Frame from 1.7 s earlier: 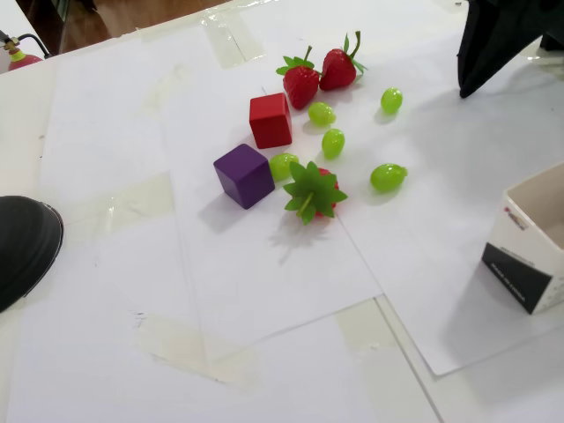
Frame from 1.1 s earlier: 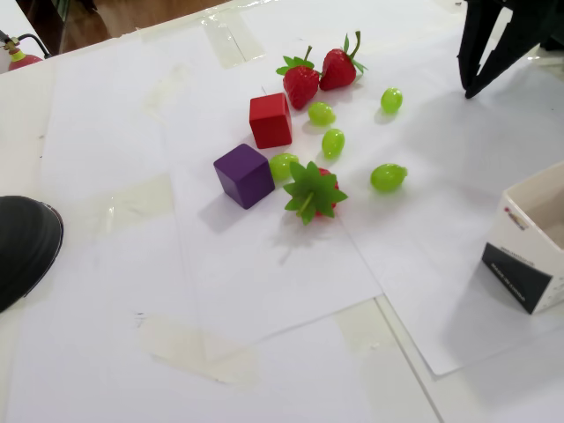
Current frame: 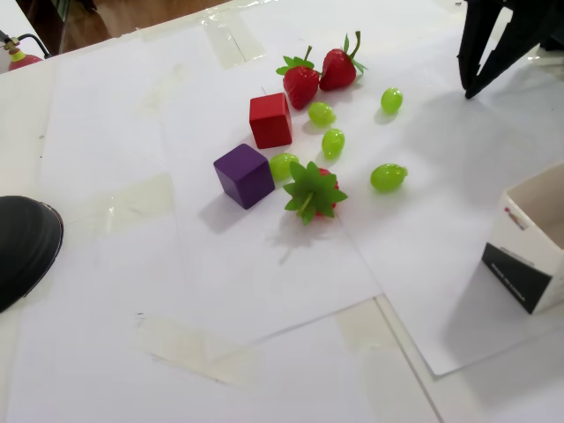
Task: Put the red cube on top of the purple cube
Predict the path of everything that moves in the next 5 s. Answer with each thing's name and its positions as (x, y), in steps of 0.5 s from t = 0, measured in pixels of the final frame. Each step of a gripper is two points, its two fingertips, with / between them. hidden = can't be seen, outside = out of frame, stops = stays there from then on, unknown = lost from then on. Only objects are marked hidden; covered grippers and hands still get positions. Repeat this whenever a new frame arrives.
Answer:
black robot gripper: (464, 89)/(469, 97) outside outside outside outside (284, 12)/(289, 34) (270, 56)/(278, 79) (262, 91)/(273, 122) (267, 100)/(283, 147) (271, 104)/(287, 148) (273, 105)/(290, 142)

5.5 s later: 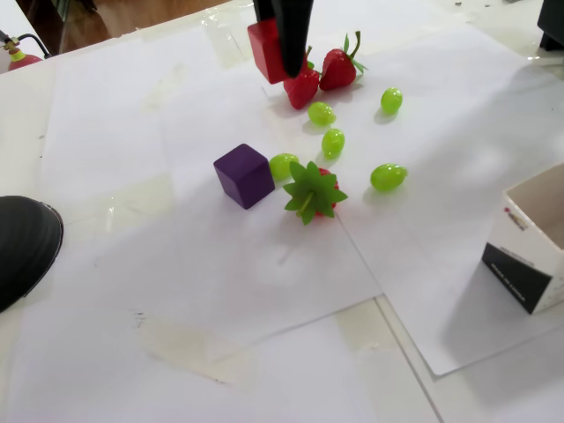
red cube: (274, 49) (241, 50) (240, 115) (234, 123) (236, 120) (238, 127) (241, 143) (236, 146) stops
black robot gripper: (265, 31)/(293, 76) (231, 34)/(257, 83) (228, 97)/(259, 145) (220, 104)/(254, 152) (221, 100)/(257, 148) (223, 107)/(260, 154) (225, 123)/(262, 167) (221, 126)/(257, 171) (215, 123)/(257, 170) (212, 119)/(260, 174) (208, 104)/(263, 168)

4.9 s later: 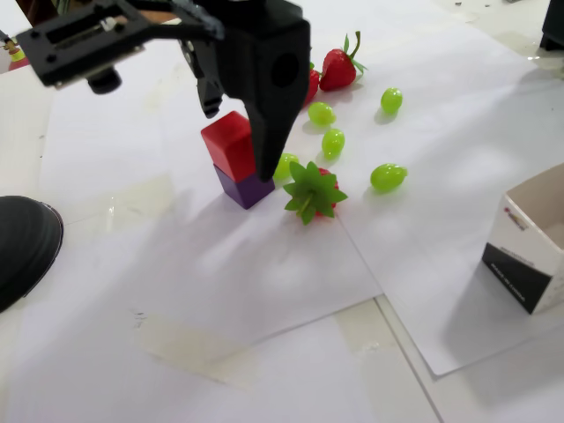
red cube: (235, 146) (235, 146) (235, 146) (235, 146) (235, 146) (235, 146) (301, 135) (367, 124) (394, 120) (395, 122) (396, 124)
purple cube: (244, 175) (244, 175) (244, 175) (244, 175) (244, 175) (244, 175) (244, 175) (244, 175) (250, 166) (259, 150) (269, 135)
black robot gripper: (211, 115)/(265, 180) (200, 57)/(256, 122) outside (428, 13)/(432, 24) (437, 45)/(440, 54) (430, 78)/(433, 85) (444, 89)/(447, 97) (457, 100)/(461, 108) (466, 102)/(471, 110) (472, 99)/(476, 107) (478, 96)/(482, 104)

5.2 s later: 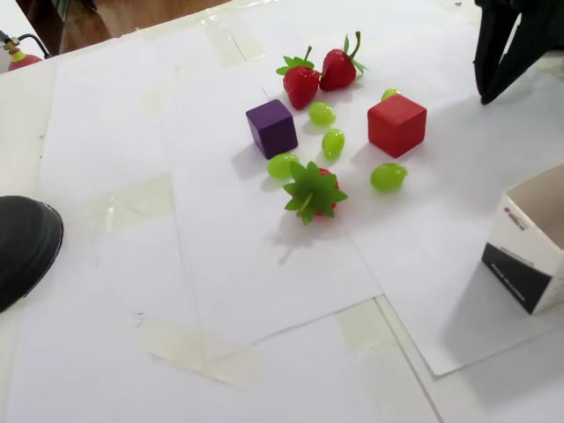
red cube: (397, 125) (397, 125) (397, 125) (397, 125) (397, 125) (397, 125) (397, 125) (398, 126) (393, 98) (354, 49) (287, 41)
green grape: (391, 100) (391, 100) (391, 100) (391, 100) (391, 100) (391, 100) (391, 100) (391, 100) (384, 100) (373, 99) (372, 98)
black robot gripper: (480, 94)/(485, 103) (480, 2)/(483, 10) (406, 11)/(413, 22) (378, 46)/(419, 72) (361, 79)/(421, 118) (362, 107)/(421, 147) (368, 123)/(416, 157) (371, 129)/(408, 158) (365, 100)/(400, 125) (325, 49)/(361, 73) (261, 39)/(290, 66)

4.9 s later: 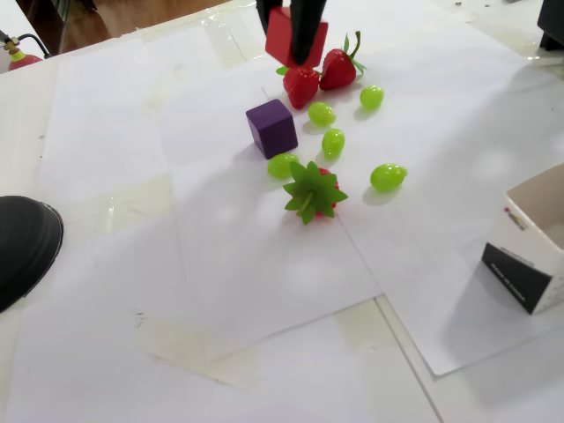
red cube: (296, 38) (269, 46) (270, 73) (267, 94) (262, 98) stops
black robot gripper: (271, 37)/(300, 63) (244, 43)/(273, 70) (245, 70)/(274, 95) (243, 91)/(273, 116) (239, 95)/(269, 122) (233, 86)/(271, 120) (237, 78)/(276, 115) (238, 51)/(277, 91) (235, 18)/(272, 59) outside outside

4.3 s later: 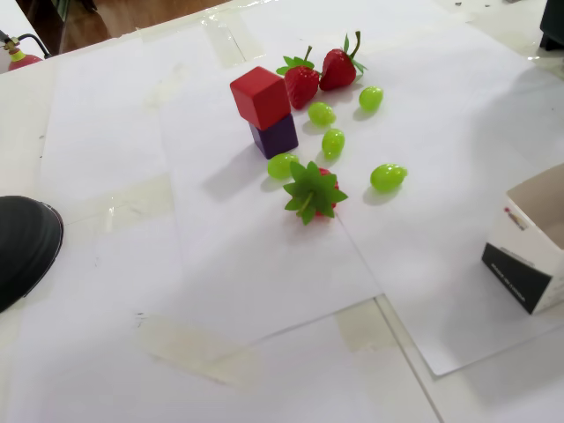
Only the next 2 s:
black robot gripper: outside outside (431, 36)/(434, 44) (443, 85)/(446, 93) (434, 88)/(437, 96)

